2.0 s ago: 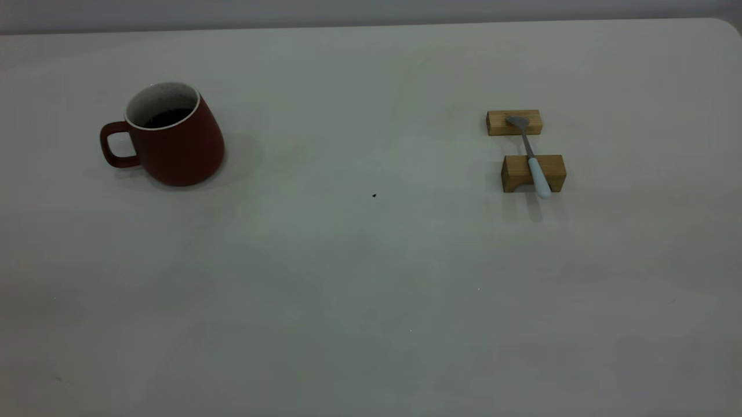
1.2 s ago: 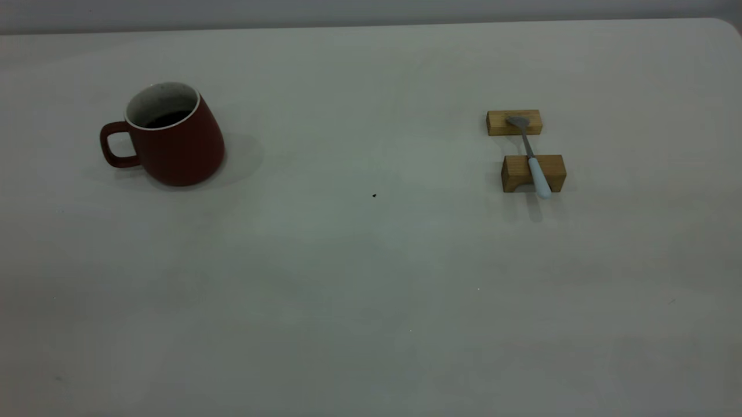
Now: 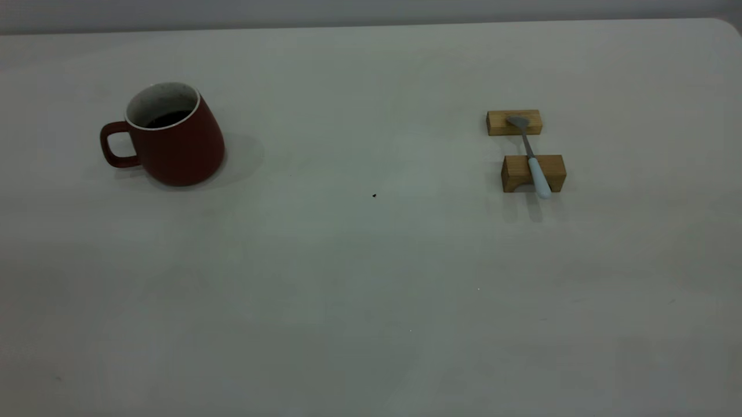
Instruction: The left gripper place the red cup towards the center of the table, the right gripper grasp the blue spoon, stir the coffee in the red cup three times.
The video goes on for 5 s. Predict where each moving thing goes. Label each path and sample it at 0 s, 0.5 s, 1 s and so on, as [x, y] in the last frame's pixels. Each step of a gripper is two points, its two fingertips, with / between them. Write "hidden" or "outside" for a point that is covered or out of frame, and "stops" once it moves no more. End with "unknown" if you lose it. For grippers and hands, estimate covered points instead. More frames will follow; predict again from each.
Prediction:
red cup of coffee: [169, 134] [169, 134] [169, 134] [170, 134] [173, 134] [175, 133] [248, 135] [306, 135] [316, 136] stops
robot's left gripper: outside outside outside outside [75, 75]/[77, 107] [121, 124]/[116, 153] [208, 121]/[199, 153] [282, 111]/[276, 146] [248, 35]/[244, 72] outside outside

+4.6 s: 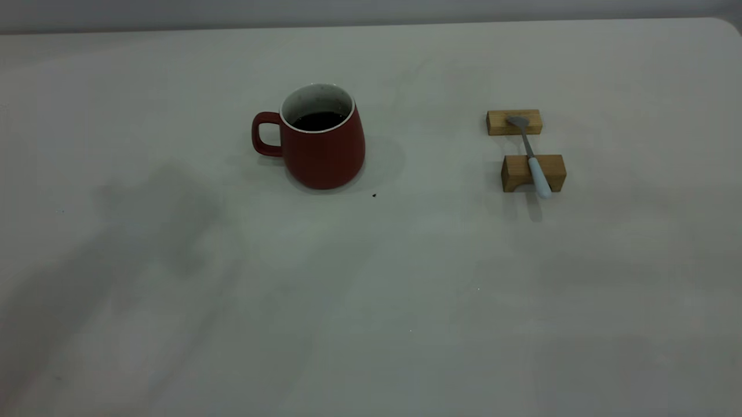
robot's right gripper: outside outside outside outside outside outside [672, 10]/[728, 32] [528, 133]/[577, 140] [519, 172]/[564, 172] [523, 206]/[566, 204] [541, 210]/[559, 208]

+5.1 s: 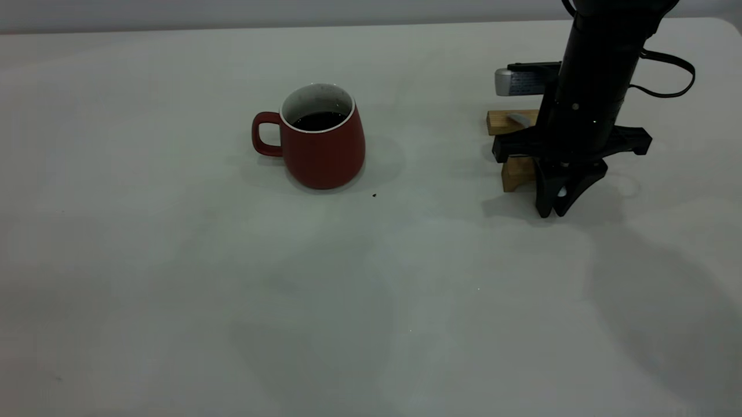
blue-handled spoon: [534, 156] [466, 122] [397, 87] [329, 52] [320, 79] [309, 107] [313, 107] [320, 107] [328, 113] [315, 109] [312, 105]
robot's right gripper: [546, 210]/[556, 209] [473, 124]/[484, 127] [295, 46]/[302, 58] outside/[255, 5] outside [273, 50]/[272, 58] [245, 55]/[245, 63] [281, 66]/[280, 73] [256, 43]/[255, 51] [274, 70]/[273, 78] [274, 46]/[273, 54]

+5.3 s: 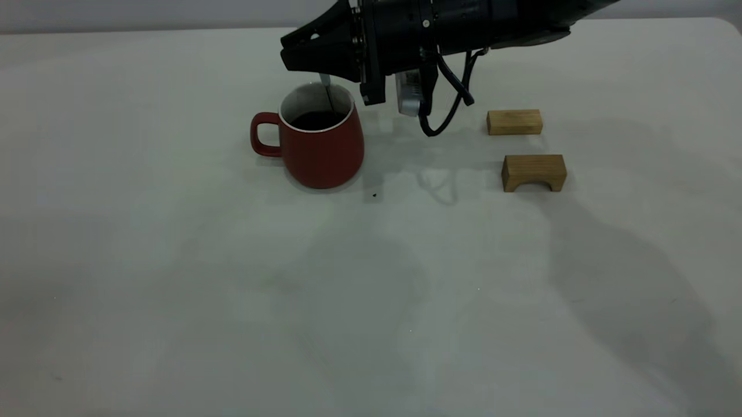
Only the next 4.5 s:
blue-handled spoon: [330, 101] [314, 122] [313, 122] [317, 126] [321, 129] stops
robot's right gripper: [289, 50]/[289, 59] [268, 72]/[267, 80] [265, 68]/[265, 83] [265, 63]/[288, 108] [437, 36]/[482, 47] outside outside outside outside outside

